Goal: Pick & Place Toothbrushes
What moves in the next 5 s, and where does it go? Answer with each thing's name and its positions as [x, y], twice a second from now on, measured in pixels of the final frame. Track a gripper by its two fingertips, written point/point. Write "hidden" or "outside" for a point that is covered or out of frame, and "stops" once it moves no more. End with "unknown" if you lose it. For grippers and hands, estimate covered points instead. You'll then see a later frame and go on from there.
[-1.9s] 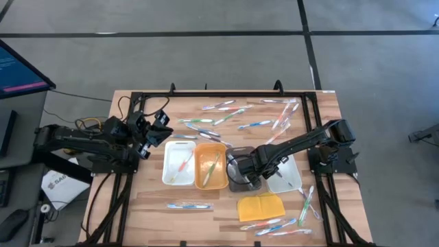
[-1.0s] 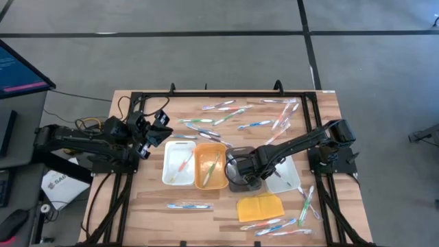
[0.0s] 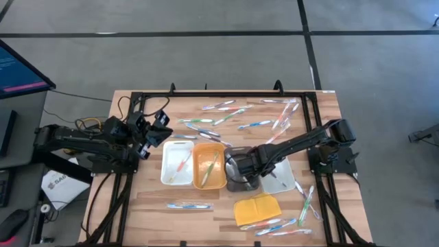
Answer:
robot's left gripper: [173, 131]/[172, 133] [173, 132]/[172, 134] [171, 138]/[170, 140] stops
robot's right gripper: [265, 169]/[265, 169] [273, 171]/[273, 171] [271, 188]/[271, 188] [269, 190]/[269, 190] [266, 189]/[266, 189] [263, 187]/[263, 187] [267, 166]/[267, 166] [262, 157]/[262, 157] [259, 152]/[259, 152] [259, 155]/[259, 155] [234, 156]/[234, 156]

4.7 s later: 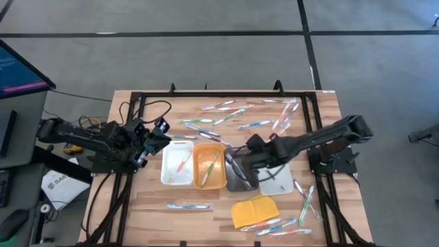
robot's left gripper: [171, 140]/[170, 142] [172, 138]/[171, 141] [184, 135]/[183, 137] [201, 117]/[201, 119] [201, 111]/[202, 112] [203, 108]/[204, 110] [203, 107]/[204, 109] [204, 107]/[205, 109] stops
robot's right gripper: [253, 150]/[253, 150] [227, 170]/[227, 170] [239, 128]/[239, 128] [238, 108]/[238, 108] [235, 107]/[235, 107] [244, 98]/[244, 98] [250, 100]/[250, 100] [254, 98]/[254, 98] [254, 100]/[254, 100] [253, 98]/[253, 98] [256, 95]/[256, 95]

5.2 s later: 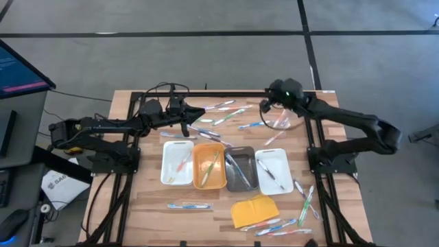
packaged orange toothbrush: [281, 117] [281, 117] [281, 117] [281, 117] [281, 117] [281, 117] [281, 117] [281, 117] [277, 122] [273, 127] [273, 127]
robot's right gripper: [265, 89]/[265, 89] [269, 93]/[269, 93] [264, 93]/[264, 93] [263, 94]/[263, 94] [272, 101]/[273, 100] [273, 100]/[277, 97] [274, 103]/[277, 100] [275, 105]/[278, 102] [277, 106]/[278, 105] [276, 105]/[276, 105] [270, 93]/[271, 93]

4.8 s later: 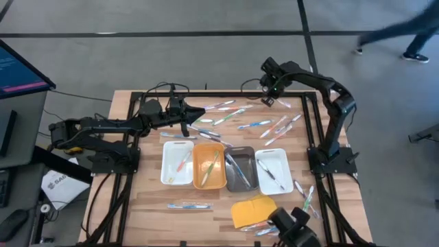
packaged purple toothbrush: [275, 98] [275, 101] [275, 110] [277, 138] [274, 151] [272, 163] [273, 167] [276, 168] stops
robot's left gripper: [205, 110]/[206, 111] [205, 110]/[205, 112] [201, 100]/[201, 101] [203, 104]/[203, 106] [207, 117]/[207, 118] [209, 133]/[208, 135] [208, 138]/[207, 140] stops
robot's right gripper: [272, 96]/[272, 96] [272, 98]/[272, 98] [276, 112]/[276, 111] [271, 137]/[271, 137] [267, 156]/[267, 156] [268, 166]/[268, 166] [271, 163]/[271, 163] [271, 166]/[271, 166] stops

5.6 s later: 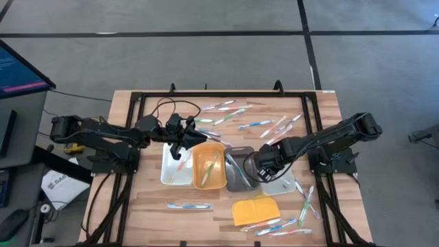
robot's right gripper: [271, 168]/[272, 168] [270, 169]/[273, 167] [266, 169]/[268, 167] [265, 168]/[267, 166] [261, 170]/[261, 167] [246, 167]/[246, 164] [240, 164]/[240, 161] [245, 149]/[245, 148] [249, 131]/[249, 131] [247, 127]/[247, 127] [249, 113]/[249, 113]

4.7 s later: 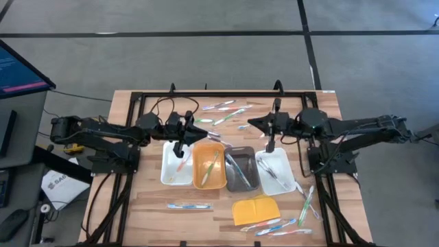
robot's left gripper: [208, 133]/[208, 135] [209, 135]/[208, 137] [212, 125]/[213, 127] [216, 103]/[217, 105] [227, 112]/[228, 114] [227, 116]/[228, 117] [212, 110]/[213, 111] [208, 120]/[208, 121] [200, 125]/[200, 127] [198, 128]/[198, 130] [199, 131]/[199, 132]
robot's right gripper: [248, 121]/[248, 121] [249, 114]/[249, 114] [249, 116]/[249, 116] [250, 110]/[250, 110] [252, 111]/[252, 111] [252, 111]/[252, 111] [253, 113]/[253, 113] [244, 101]/[244, 101] [231, 105]/[231, 105] [232, 113]/[232, 112] [229, 116]/[228, 109]

